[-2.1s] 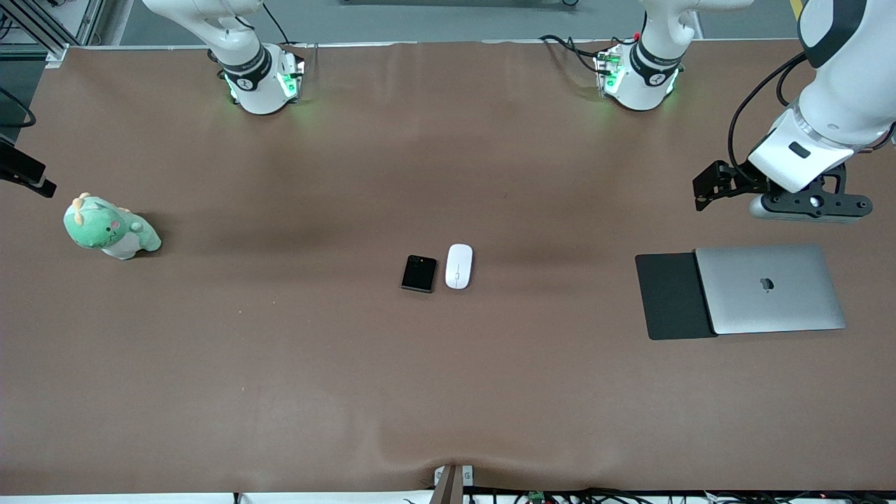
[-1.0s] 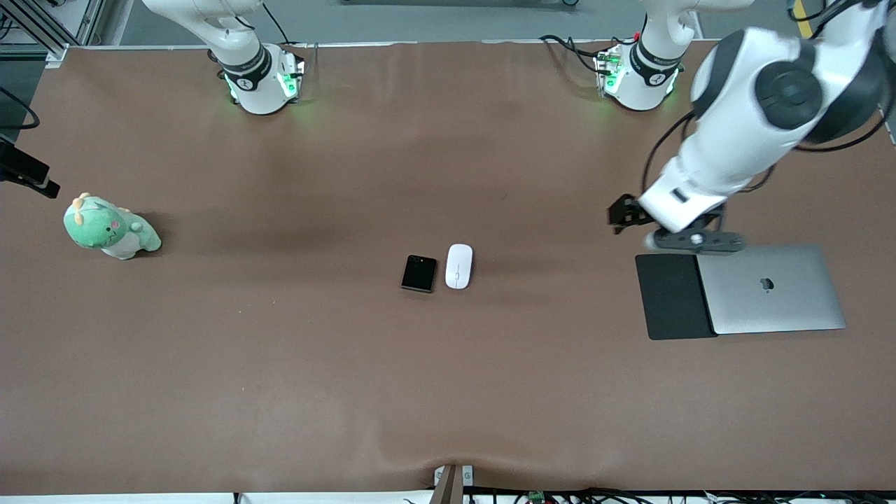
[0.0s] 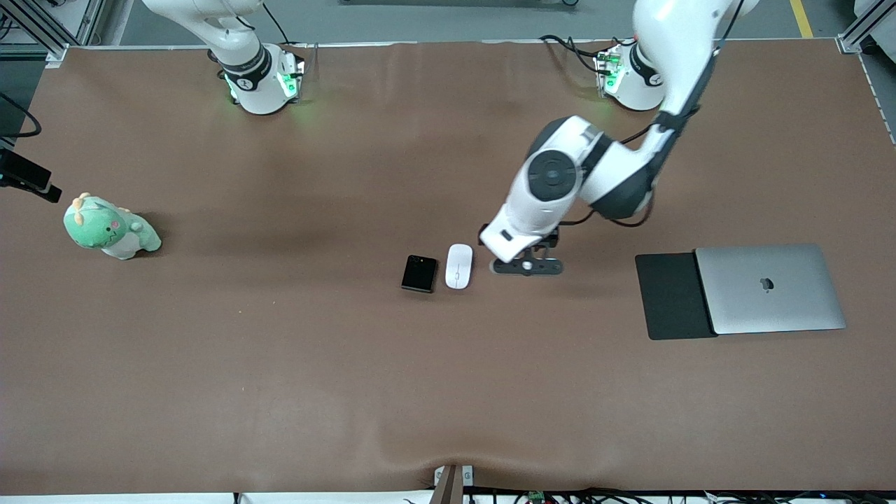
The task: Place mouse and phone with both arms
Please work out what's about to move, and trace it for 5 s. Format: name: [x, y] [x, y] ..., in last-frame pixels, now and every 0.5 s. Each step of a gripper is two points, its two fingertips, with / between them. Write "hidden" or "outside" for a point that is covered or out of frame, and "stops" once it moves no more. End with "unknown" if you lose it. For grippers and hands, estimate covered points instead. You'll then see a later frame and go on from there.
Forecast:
white computer mouse: [458, 266] [458, 266] [458, 266] [458, 266] [458, 266] hidden hidden hidden hidden [659, 299] [671, 302]
robot's left gripper: [493, 246]/[535, 247] [462, 250]/[500, 249] [450, 259]/[486, 258] [441, 257]/[476, 257] [448, 265]/[484, 266] [453, 267]/[479, 267] [463, 273]/[487, 271] [517, 289]/[542, 283] [594, 292]/[621, 286] [655, 303]/[683, 300] [656, 306]/[682, 304]
robot's right gripper: outside/[58, 198] outside/[53, 198] outside/[54, 198] outside/[55, 199] outside/[56, 200] outside/[56, 200] outside/[56, 200] outside/[56, 199] [83, 210]/[139, 205] [242, 258]/[291, 252] [349, 272]/[392, 269]

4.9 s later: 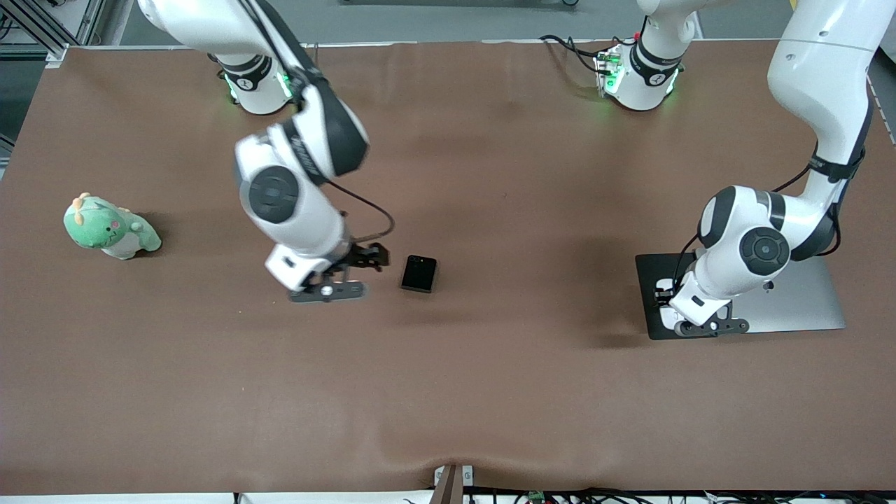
small black phone: [419, 273] [419, 273] [419, 273] [419, 273] [419, 273] [419, 273] [412, 273] [364, 274] [265, 273] [143, 273] [124, 270]
robot's left gripper: [658, 305]/[685, 303] [652, 305]/[678, 304] [661, 301]/[688, 300] [655, 302]/[691, 301] [670, 302]/[712, 305] [689, 293]/[738, 295] [692, 268]/[746, 272] [693, 238]/[750, 241] [685, 210]/[744, 214] [685, 197]/[742, 202] [688, 198]/[745, 204]
robot's right gripper: [332, 270]/[376, 266] [378, 285]/[417, 280] [392, 288]/[429, 285] [406, 276]/[441, 272] [406, 276]/[441, 273] [403, 275]/[438, 272] [405, 271]/[435, 271] [352, 276]/[387, 276] [252, 273]/[291, 273] [131, 271]/[169, 273] [110, 271]/[146, 273]

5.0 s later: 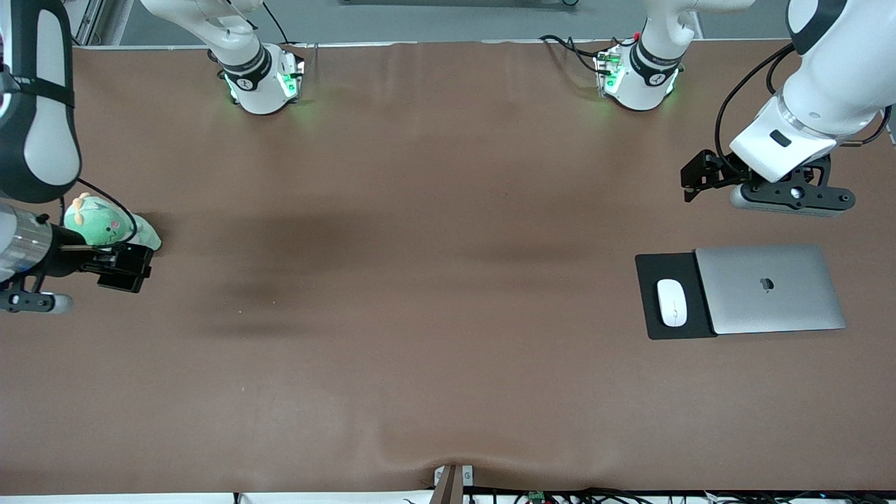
small black phone: [123, 270] [166, 270] [208, 270] [197, 259] [199, 245] stops
robot's right gripper: [112, 271]/[148, 273] [159, 279]/[192, 283] [198, 269]/[229, 272] [182, 262]/[212, 262] [184, 248]/[213, 247] [174, 241]/[203, 240] [175, 241]/[208, 239] [170, 249]/[205, 245] [110, 256]/[151, 248] [66, 246]/[117, 243] [30, 228]/[88, 228]

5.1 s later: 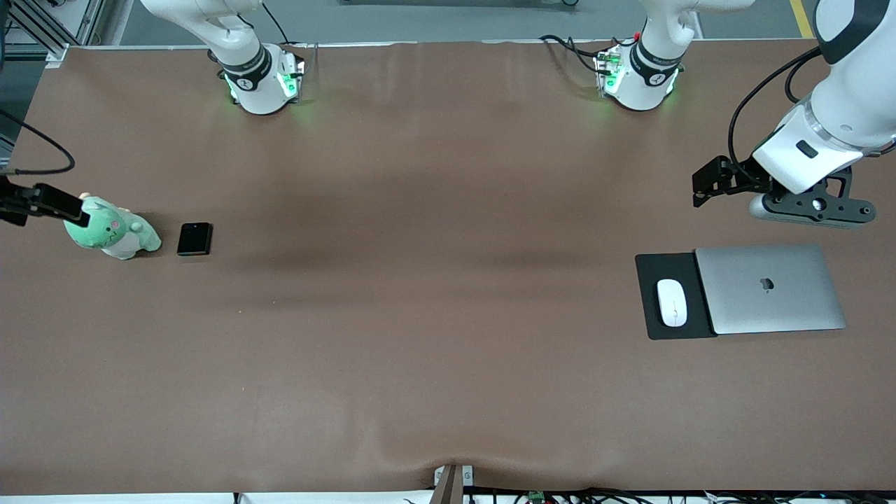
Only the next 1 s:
robot's right gripper: [28, 220]/[86, 221] [9, 173]/[69, 174] [21, 192]/[79, 193]

